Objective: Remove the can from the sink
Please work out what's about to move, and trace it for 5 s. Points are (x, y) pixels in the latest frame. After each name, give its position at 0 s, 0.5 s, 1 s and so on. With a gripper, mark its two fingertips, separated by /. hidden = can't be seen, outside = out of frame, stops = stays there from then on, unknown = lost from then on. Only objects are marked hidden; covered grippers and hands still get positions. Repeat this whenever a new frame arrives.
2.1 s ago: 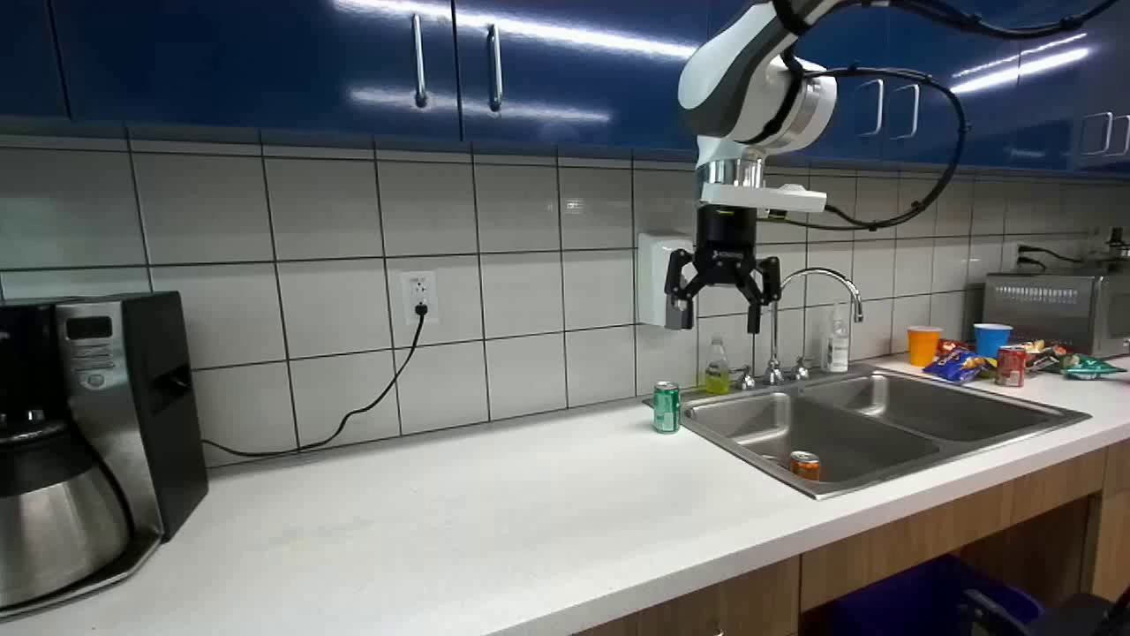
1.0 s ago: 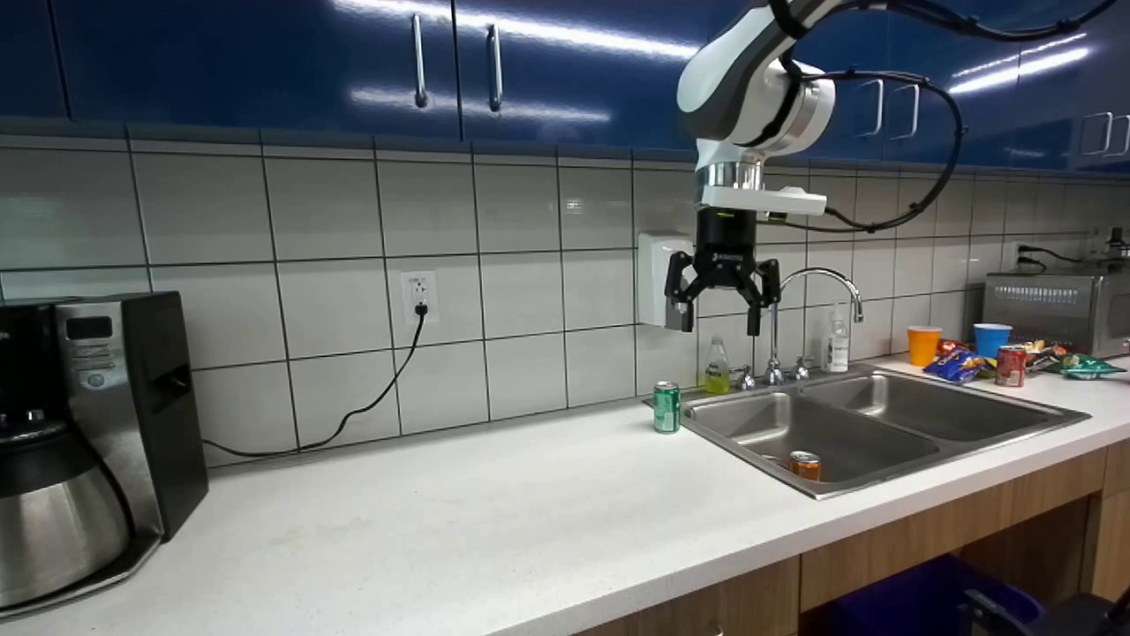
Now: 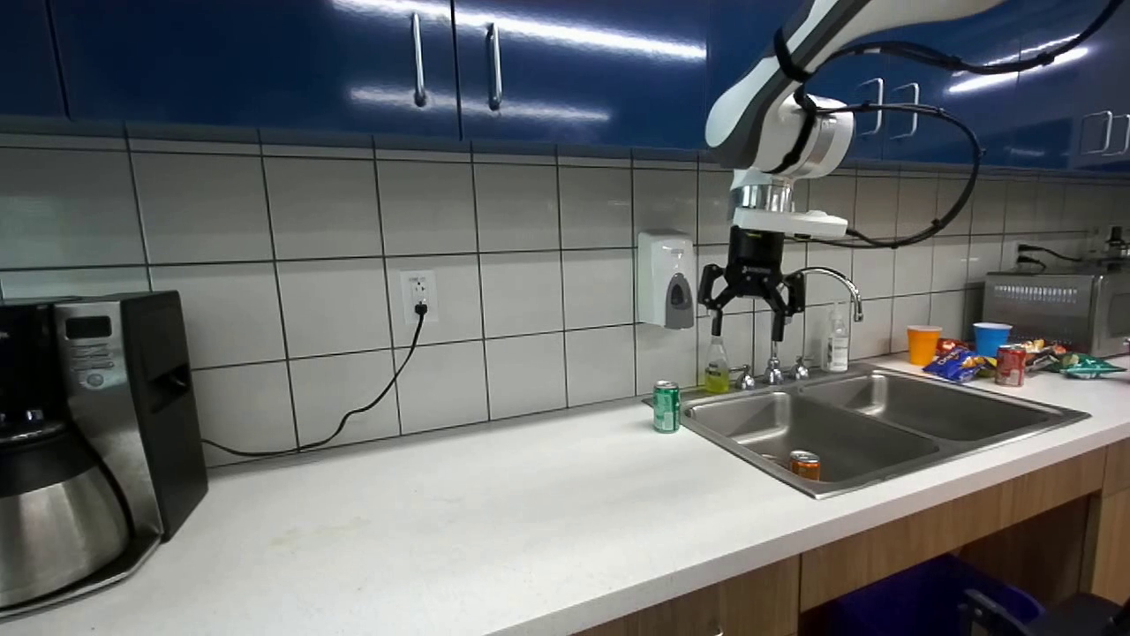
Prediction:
gripper: (775, 341)/(720, 337) (799, 360)/(747, 356) (801, 386)/(752, 382) (808, 410)/(760, 407) (821, 429)/(772, 426) (835, 440)/(786, 437) (847, 463)/(798, 459) (840, 471)/(791, 466) (830, 471)/(783, 466) (825, 474)/(778, 469) (816, 475)/(780, 472)

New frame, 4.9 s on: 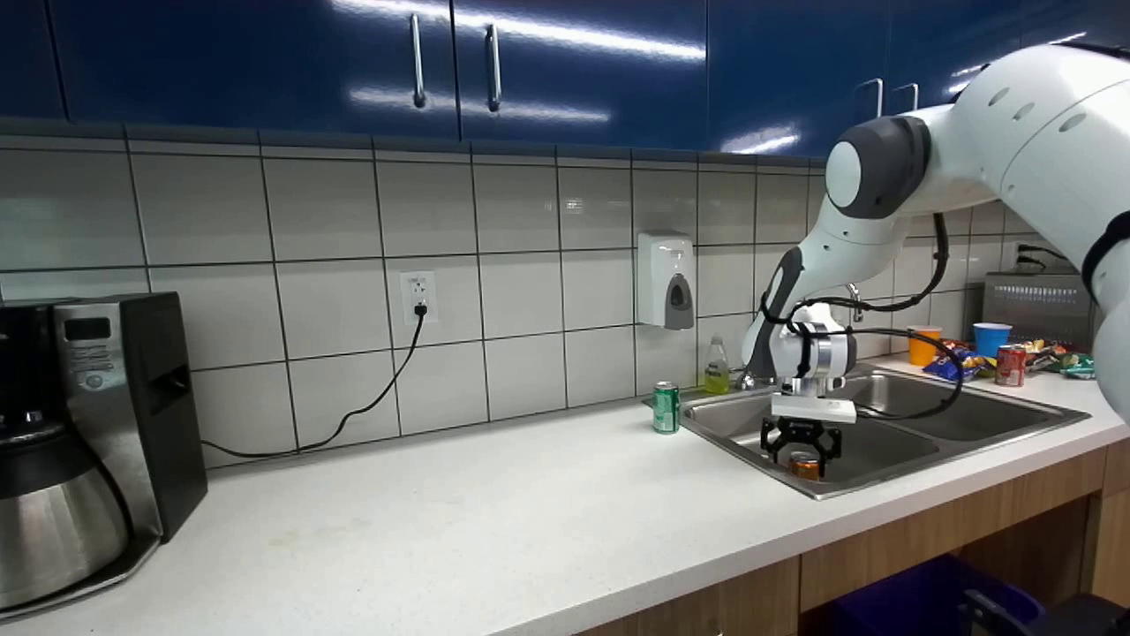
orange soda can: (805, 479) (796, 477) (778, 459) (769, 435) (756, 424) (737, 423) (718, 422) (699, 432) (700, 439) (703, 447) (704, 450)
gripper: (821, 474)/(777, 470) (810, 475)/(779, 472) (792, 461)/(762, 458) (778, 432)/(748, 430) (792, 414)/(761, 413) (780, 403)/(748, 404) (736, 414)/(705, 416) (715, 426)/(683, 428) (717, 430)/(685, 433) (720, 439)/(688, 441) (721, 440)/(688, 442)

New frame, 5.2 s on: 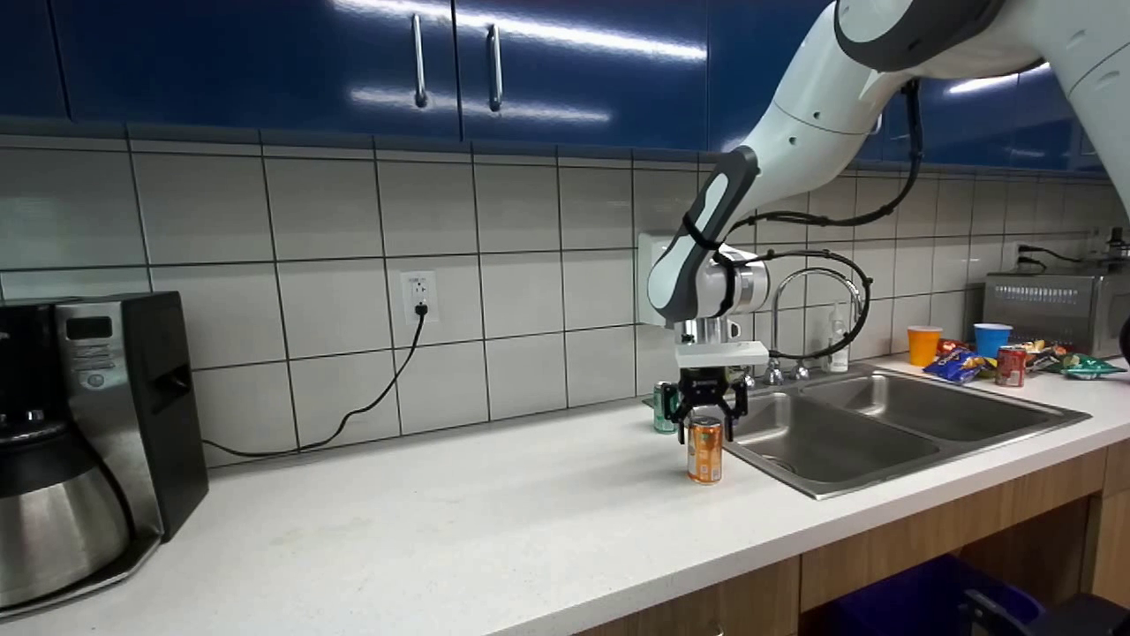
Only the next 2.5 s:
gripper: (727, 439)/(685, 443) (729, 429)/(681, 433) (727, 407)/(679, 410) (735, 396)/(686, 399) (753, 389)/(700, 391) (768, 380)/(712, 382)

